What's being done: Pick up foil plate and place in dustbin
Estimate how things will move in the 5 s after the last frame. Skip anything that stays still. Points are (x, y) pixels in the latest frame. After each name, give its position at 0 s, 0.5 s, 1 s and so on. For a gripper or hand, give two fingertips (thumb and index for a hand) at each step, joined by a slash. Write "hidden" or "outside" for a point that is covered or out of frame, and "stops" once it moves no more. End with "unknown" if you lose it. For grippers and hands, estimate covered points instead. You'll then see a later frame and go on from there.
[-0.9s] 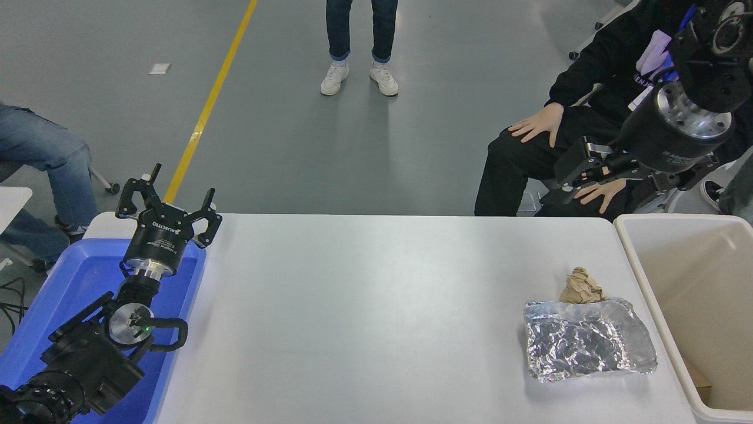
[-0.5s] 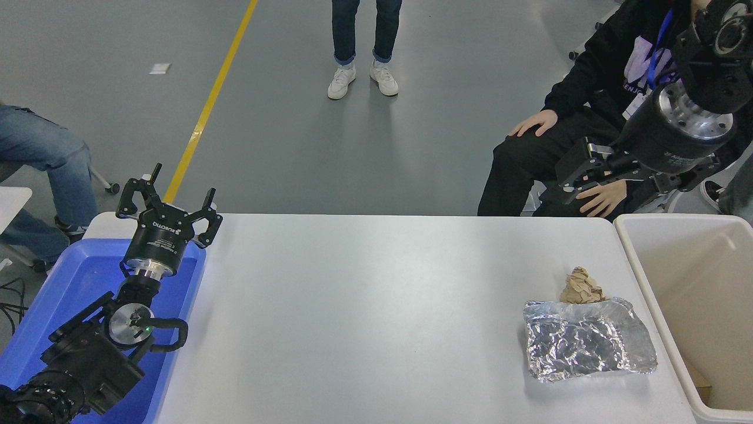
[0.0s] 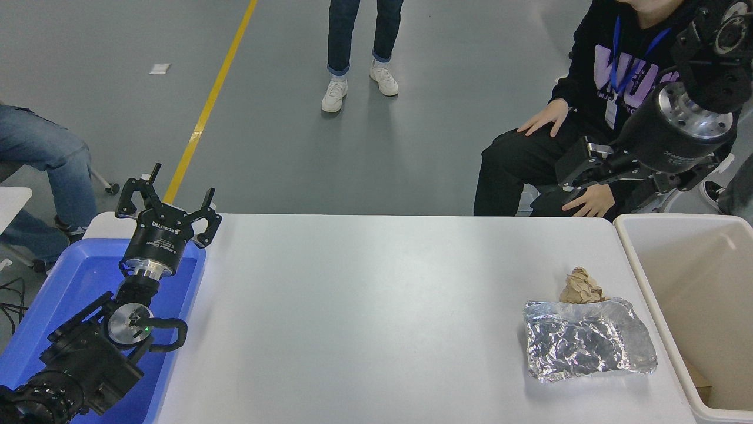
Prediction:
silver foil plate: (589, 339) (589, 339) (589, 339) (589, 339) (589, 339) (589, 339) (589, 339) (591, 337) (604, 327) (588, 312) (588, 240)
ID badge on blue lanyard: (611, 113) (583, 112) (565, 107) (559, 109) (562, 104) (565, 102) (537, 92) (563, 64) (529, 65) (553, 97) (577, 104)
left hand: (553, 135)/(526, 134) (554, 138)/(538, 147) (551, 136)/(537, 148) (550, 125)/(538, 141) (560, 83)/(567, 88) (568, 90)/(578, 93) (530, 87)/(537, 99) (560, 66)/(570, 68) (521, 102)/(532, 110) (558, 93)/(562, 98) (571, 92)/(574, 100)
right hand: (576, 192)/(562, 208) (565, 204)/(551, 217) (548, 205)/(539, 216) stops
robot's right gripper: (572, 198)/(640, 201) (579, 210)/(647, 214) (619, 237)/(687, 246) (636, 301)/(695, 302) (650, 333)/(705, 333) (635, 342)/(682, 345) (646, 348)/(646, 348) (644, 348)/(644, 348) (669, 345)/(669, 345) (649, 320)/(649, 320) (659, 240)/(659, 240)

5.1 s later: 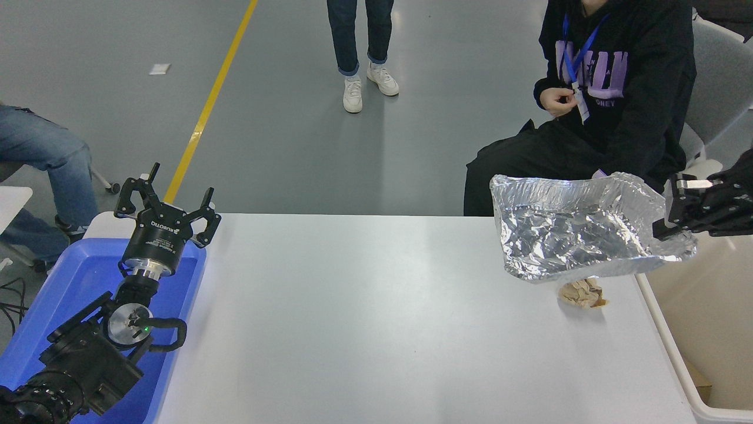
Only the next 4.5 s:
silver foil plate: (588, 226) (620, 177) (690, 173) (737, 178) (745, 237) (740, 268) (737, 279) hidden hidden hidden
ID badge on blue lanyard: (581, 105) (502, 36) (541, 80) (558, 103) (570, 104) (567, 108) (569, 106) (561, 102) (569, 96) (570, 99)
left hand: (573, 92)/(576, 100) (529, 78)/(515, 99) (572, 63)/(577, 68) (550, 102)/(550, 113) (573, 82)/(580, 89) (569, 99)/(572, 110) (567, 96)/(572, 103) (553, 92)/(556, 99) (559, 91)/(562, 97) (564, 90)/(564, 97)
robot's right gripper: (664, 231)/(664, 231) (704, 188)/(704, 188) outside outside outside outside outside outside outside (665, 234)/(725, 262)

